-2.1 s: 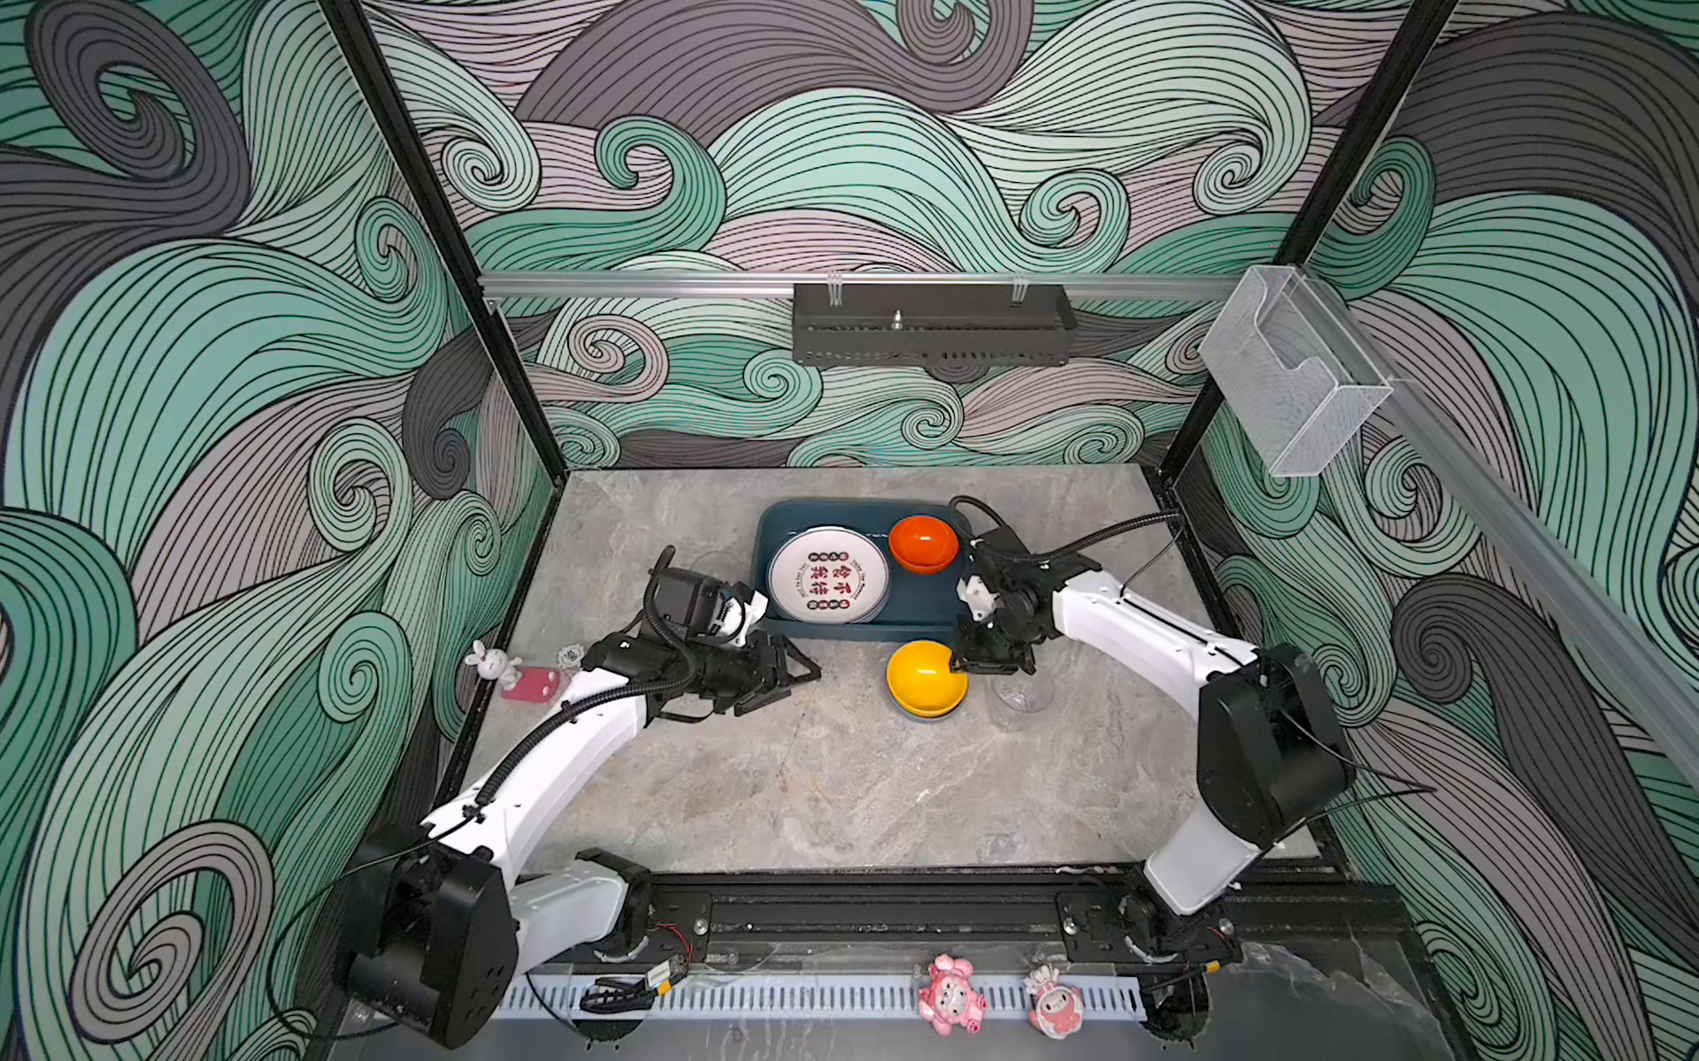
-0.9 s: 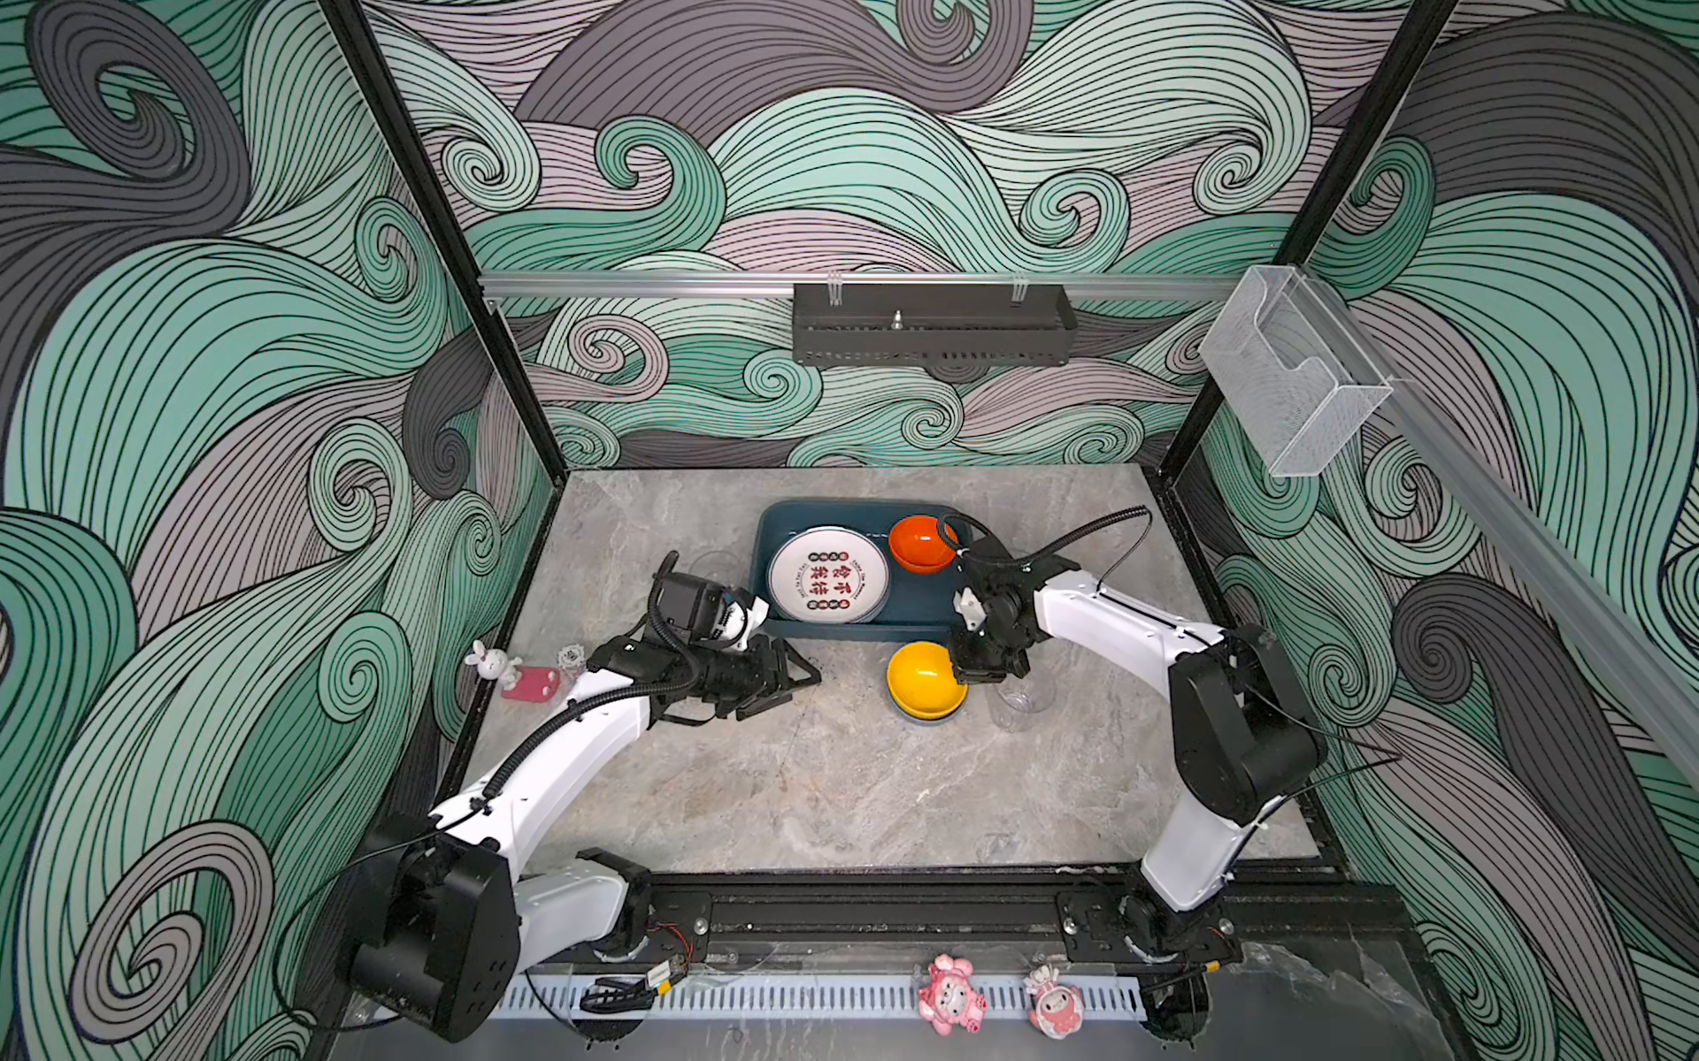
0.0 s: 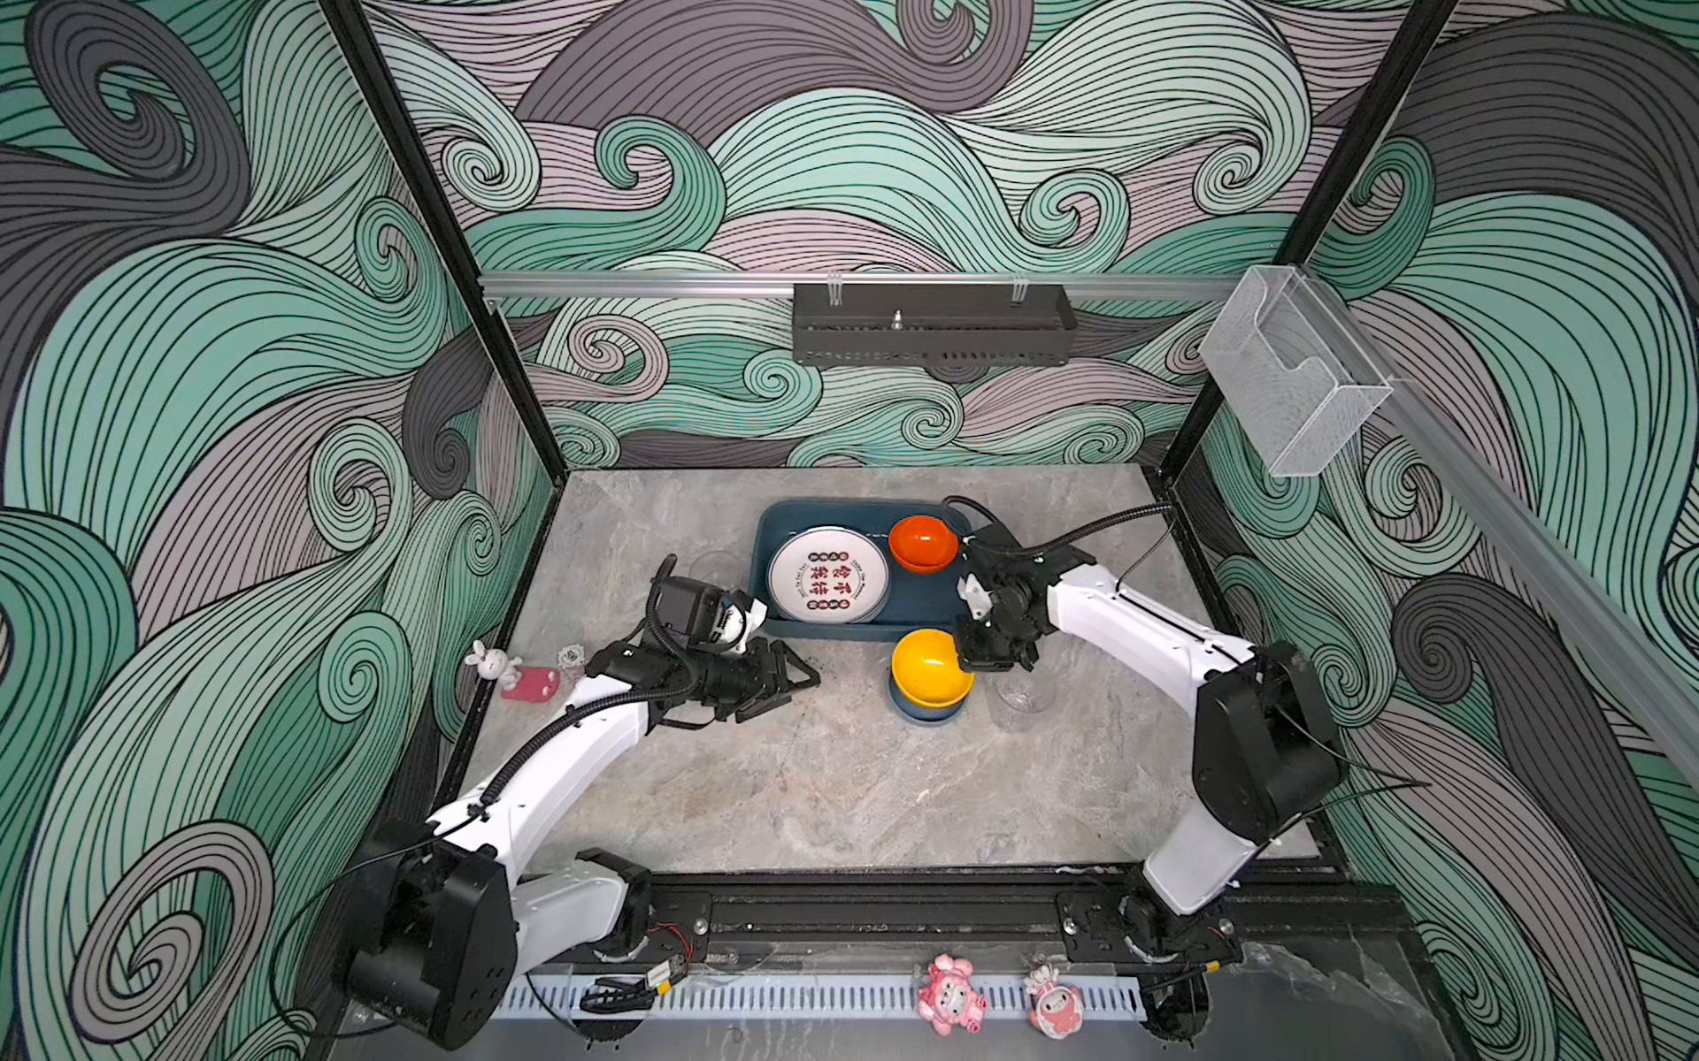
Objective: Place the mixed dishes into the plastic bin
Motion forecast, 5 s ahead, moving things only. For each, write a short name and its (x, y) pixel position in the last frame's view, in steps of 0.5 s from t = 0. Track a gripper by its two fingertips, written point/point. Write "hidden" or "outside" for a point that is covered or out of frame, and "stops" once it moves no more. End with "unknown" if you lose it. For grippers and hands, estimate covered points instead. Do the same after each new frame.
yellow bowl: (932, 668) (925, 620) (926, 572) (928, 541) stops
robot's right gripper: (967, 668)/(968, 668) (962, 621)/(964, 621) (963, 577)/(965, 578) (965, 527)/(967, 528) (962, 522)/(964, 523) (958, 532)/(959, 532) (958, 530)/(960, 530) (959, 534)/(960, 534) (958, 538)/(960, 538) (954, 537)/(964, 539) (964, 527)/(976, 530)

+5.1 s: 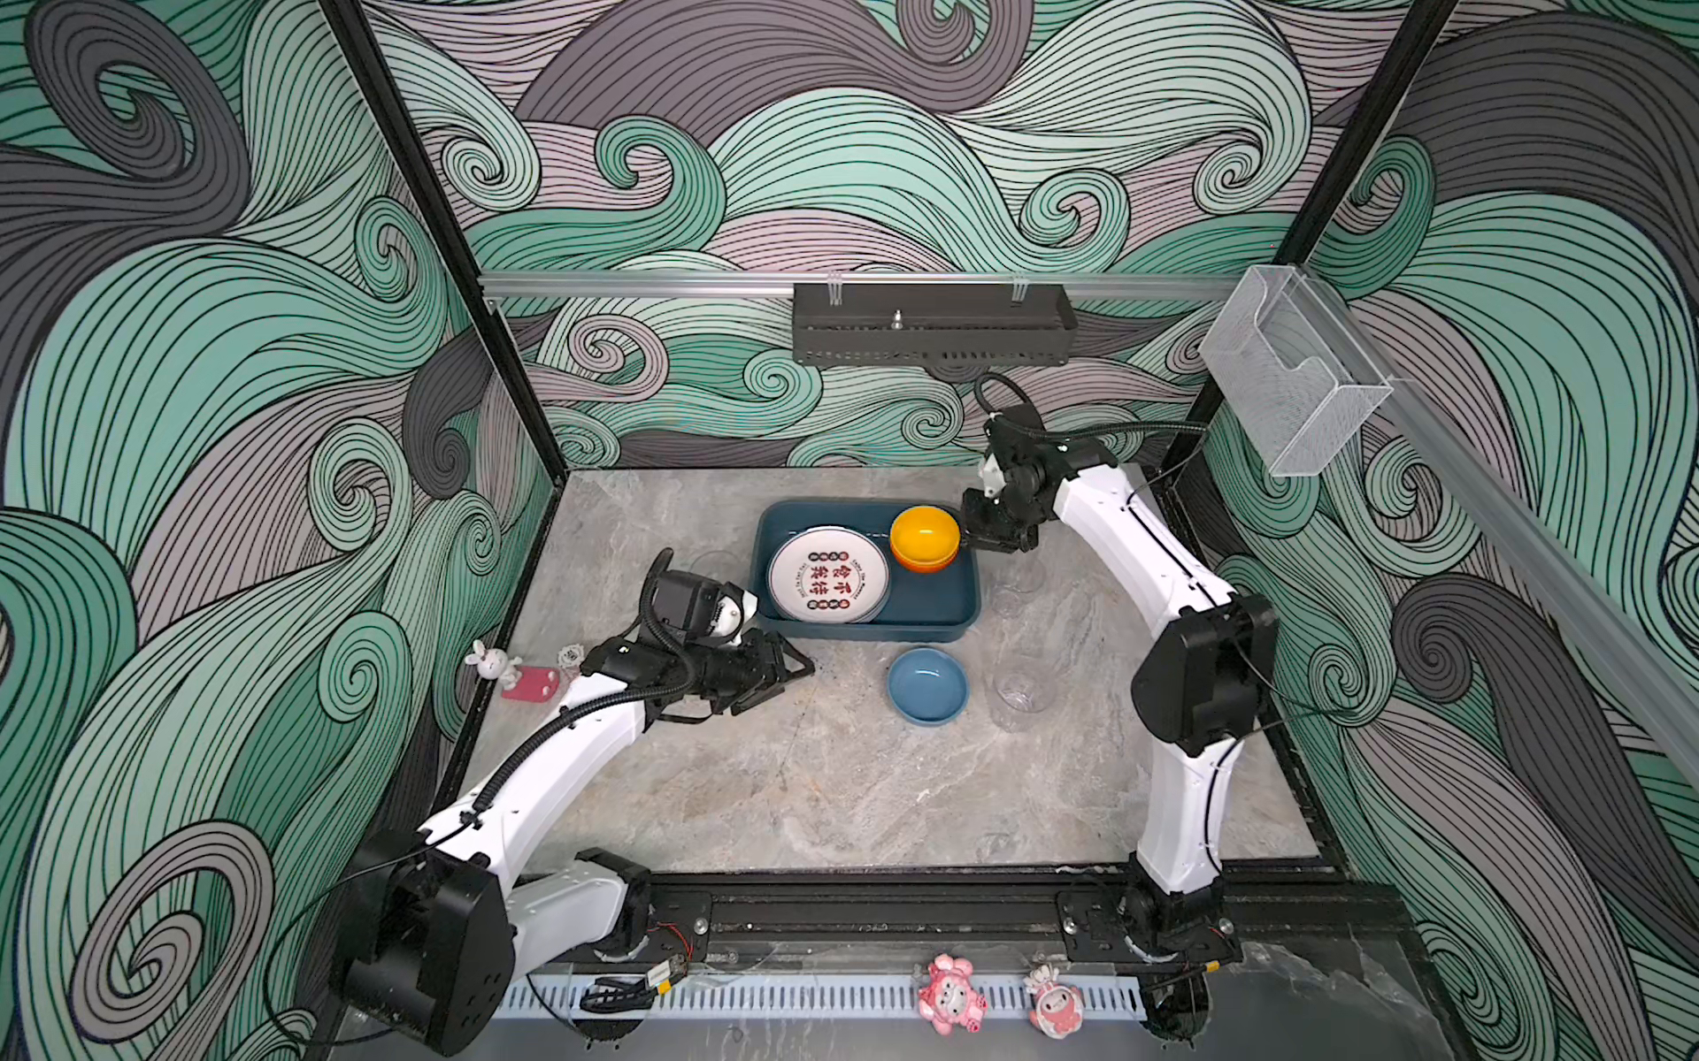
blue bowl: (926, 684) (926, 684) (926, 684) (926, 684) (925, 684) (922, 684) (911, 682) (912, 682) (915, 657) (917, 617) (926, 569)
robot's left gripper: (784, 684)/(811, 667) (787, 681)/(814, 665) (792, 689)/(820, 673) (799, 693)/(826, 678) (800, 695)/(826, 680) (800, 695)/(826, 680) (800, 696)/(826, 681) (799, 695)/(825, 680) (793, 689)/(820, 674) (797, 654)/(824, 639) (802, 636)/(830, 621)
robot's right gripper: (963, 543)/(976, 545) (971, 637)/(986, 640) (955, 662)/(971, 662) (955, 668)/(973, 668) (949, 666)/(965, 666) (945, 673)/(957, 673) (940, 681)/(946, 681) (943, 686)/(945, 686) (951, 669)/(953, 669) (951, 613)/(954, 613) (961, 572)/(963, 572)

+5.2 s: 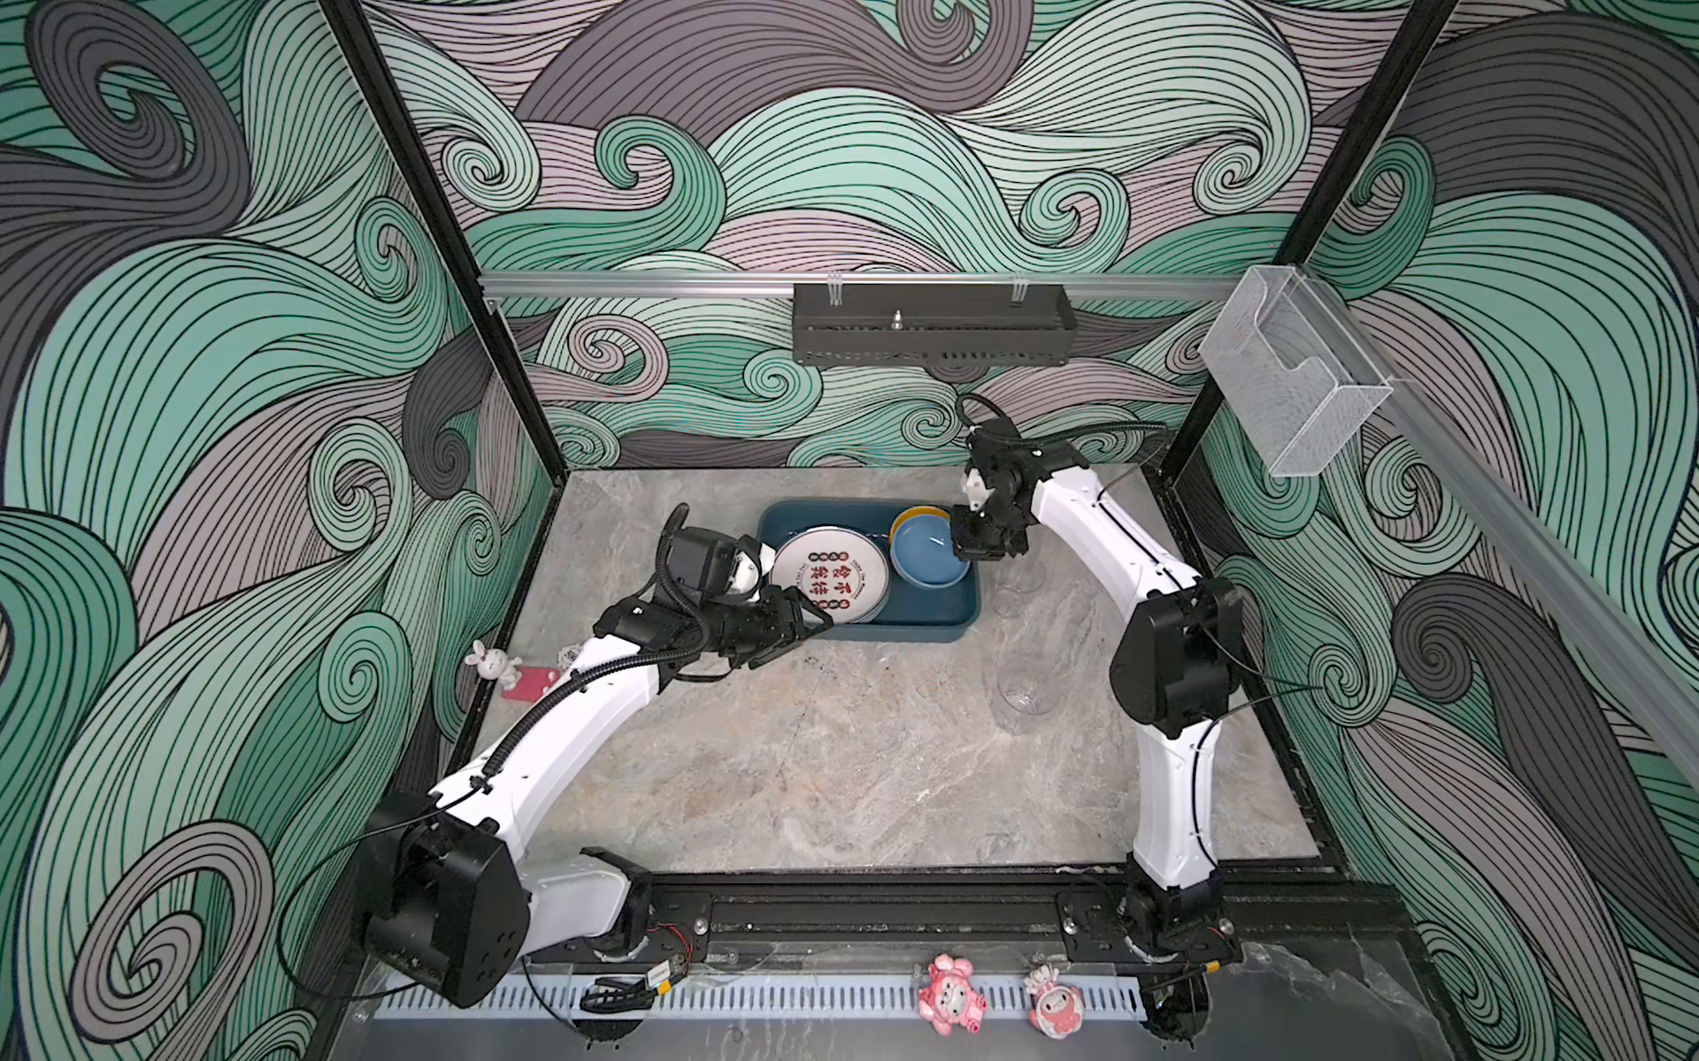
robot's left gripper: (802, 638)/(830, 623) (800, 638)/(828, 623) (797, 641)/(825, 625) (794, 654)/(822, 637) (793, 660)/(821, 644) (793, 663)/(820, 646) (760, 656)/(788, 639) (722, 665)/(753, 646) (741, 670)/(769, 653) (763, 664)/(787, 647) (766, 671)/(789, 654)
robot's right gripper: (964, 556)/(966, 556) (963, 532)/(965, 532) (963, 532)/(965, 532) (963, 533)/(965, 533) (958, 535)/(965, 536) (956, 540)/(969, 542) (969, 528)/(984, 531) (982, 583)/(1000, 585) (1013, 646)/(1033, 647) (1011, 676)/(1031, 676) (1007, 689)/(1027, 689)

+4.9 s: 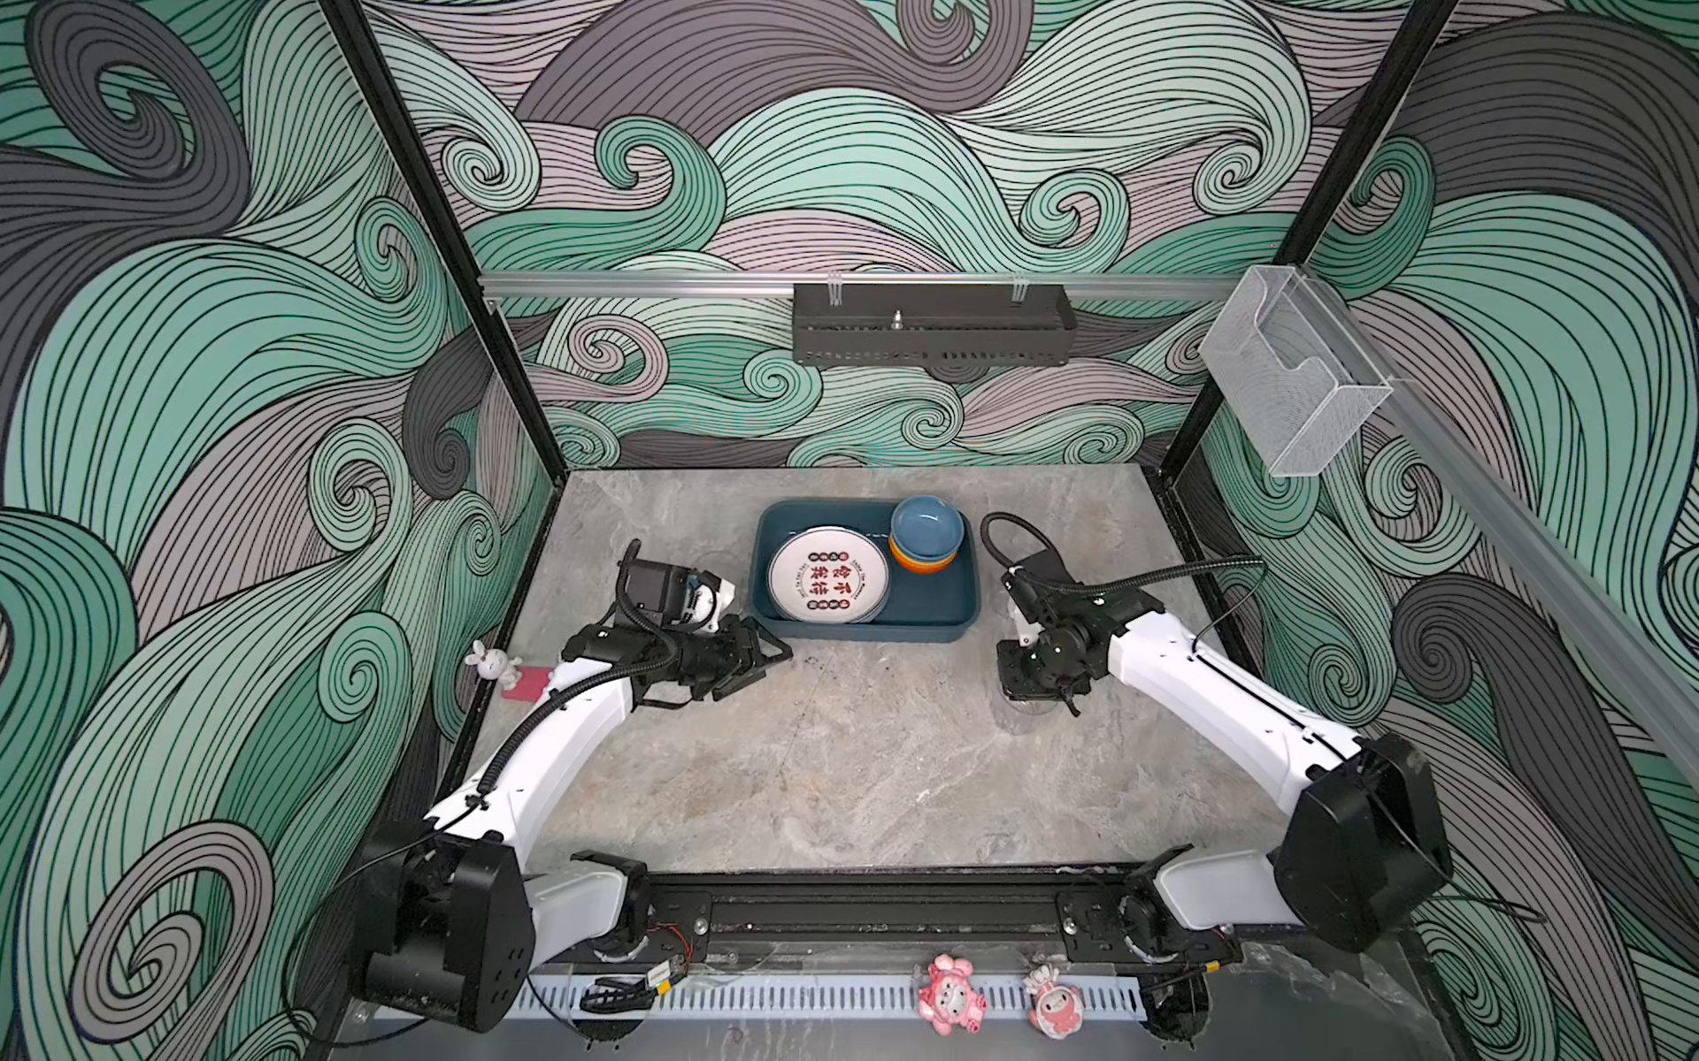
clear plastic cup: (1022, 695) (1022, 695) (1022, 695) (1018, 688) (1010, 650) (987, 604) (960, 581) (942, 586) (932, 596) stops
robot's right gripper: (1006, 688)/(1027, 688) (997, 695)/(1017, 694) (994, 700)/(1005, 699) (1002, 698)/(1004, 697) (993, 648)/(995, 648) (971, 600)/(973, 599) (942, 571)/(944, 570) (923, 577)/(925, 577) (914, 594)/(916, 593) stops

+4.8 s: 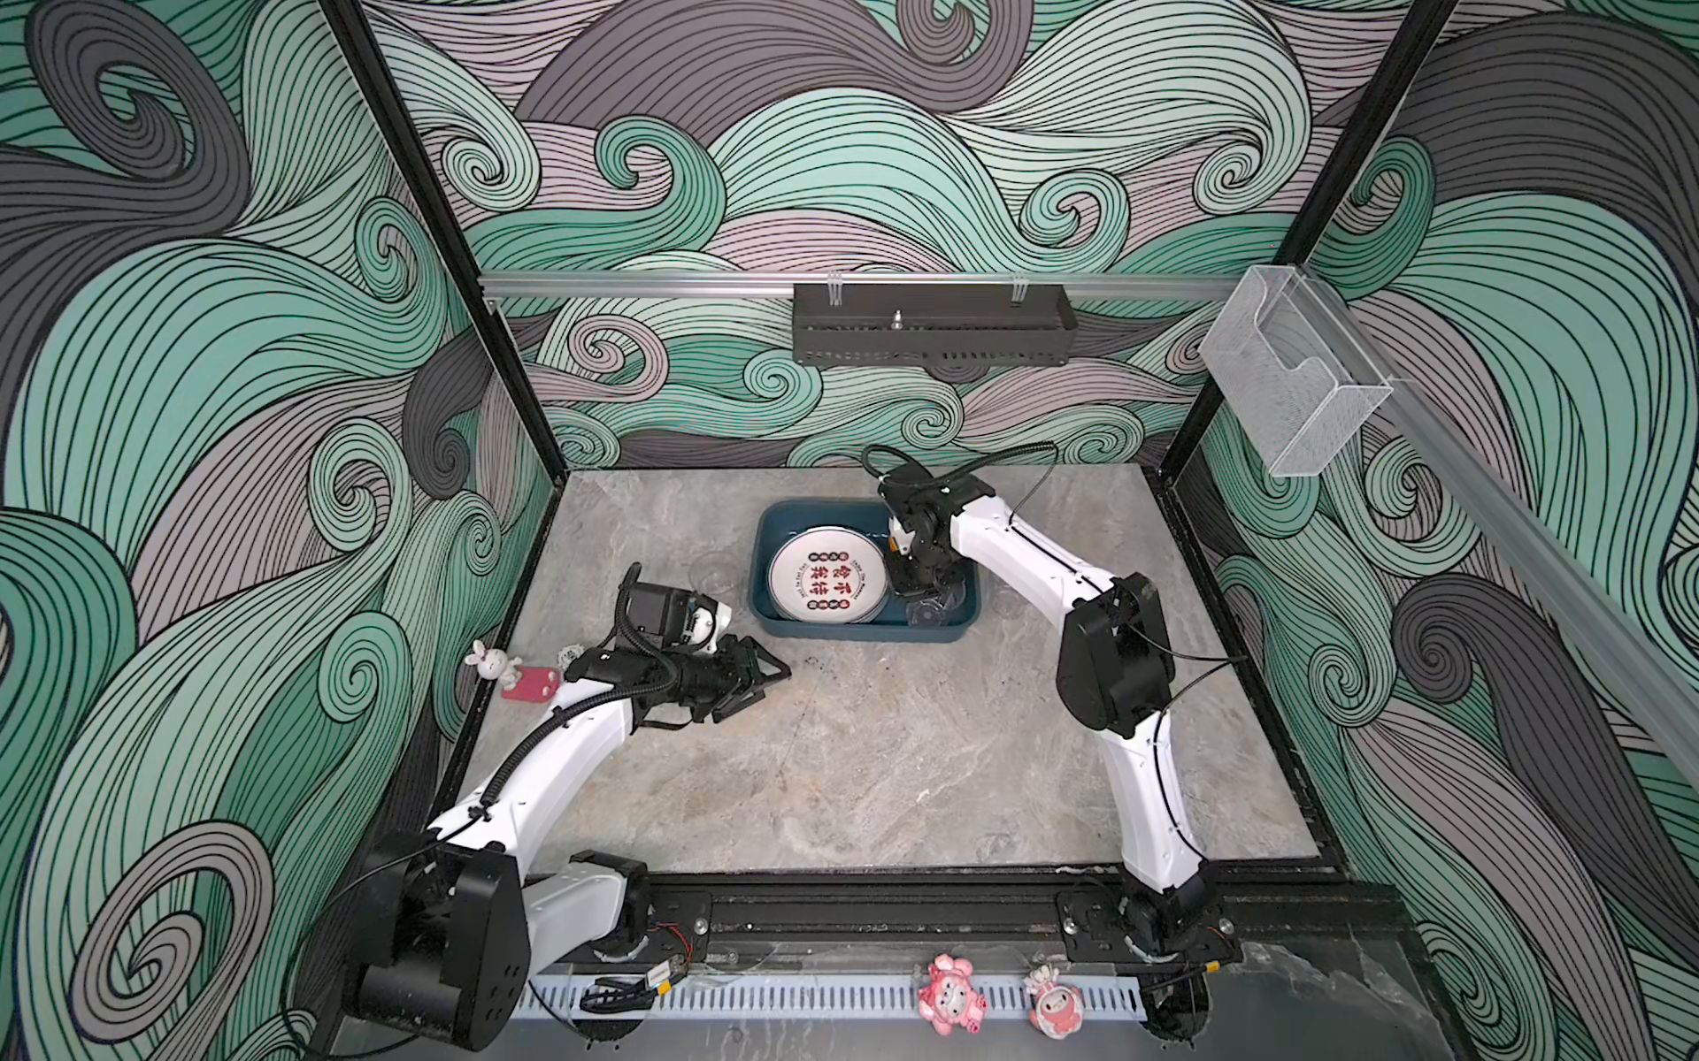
robot's left gripper: (765, 689)/(788, 670) (765, 689)/(788, 670) (764, 691)/(787, 671) (782, 672)/(808, 654) (817, 647)/(846, 635) (834, 646)/(864, 636) (834, 647)/(864, 637) (834, 647)/(864, 637) (833, 651)/(863, 642) (829, 659)/(859, 649) (818, 654)/(849, 643)
robot's right gripper: (910, 598)/(911, 597) (900, 589)/(909, 587) (907, 583)/(919, 581) (955, 588)/(975, 587) (1014, 585)/(1038, 595) (1032, 579)/(1053, 593) (1027, 569)/(1044, 581) (1026, 579)/(1035, 585) (1030, 590)/(1031, 591) (1044, 590)/(1045, 591) (1045, 575)/(1047, 576)

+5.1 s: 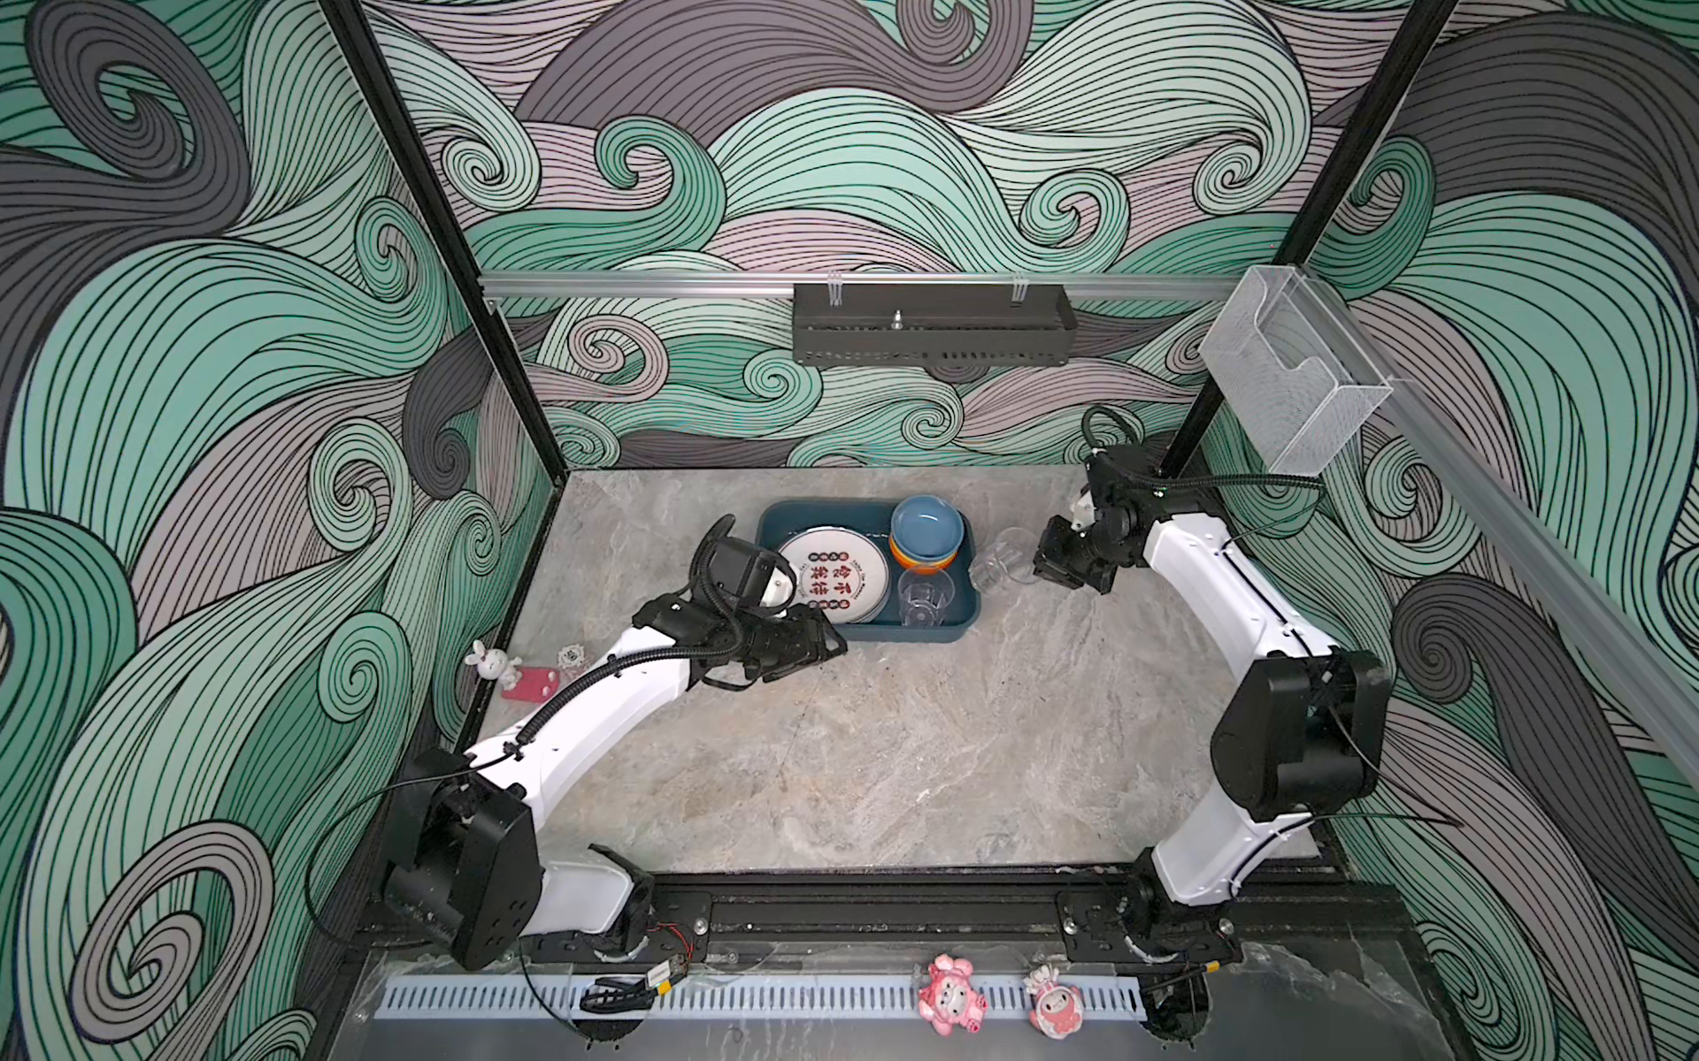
clear plastic cup: (1006, 560) (969, 568) (947, 567) (943, 568) (937, 576) (930, 583) (925, 588) (924, 589) (924, 589) (924, 589) hidden
robot's left gripper: (812, 656)/(843, 645) (792, 658)/(823, 645) (782, 662)/(813, 648) (779, 666)/(809, 651) (777, 670)/(808, 654) (776, 673)/(807, 658) (774, 672)/(804, 657) (754, 663)/(784, 646) (697, 633)/(724, 613) (677, 612)/(703, 588) (685, 600)/(708, 576)
robot's right gripper: (1037, 572)/(1038, 573) (1003, 570)/(1004, 571) (978, 570)/(979, 570) (972, 571)/(973, 571) (966, 575)/(968, 575) (959, 580)/(960, 580) (945, 574)/(957, 574) (958, 565)/(974, 566) (940, 607)/(953, 607) (883, 623)/(899, 617) (857, 640)/(873, 631)

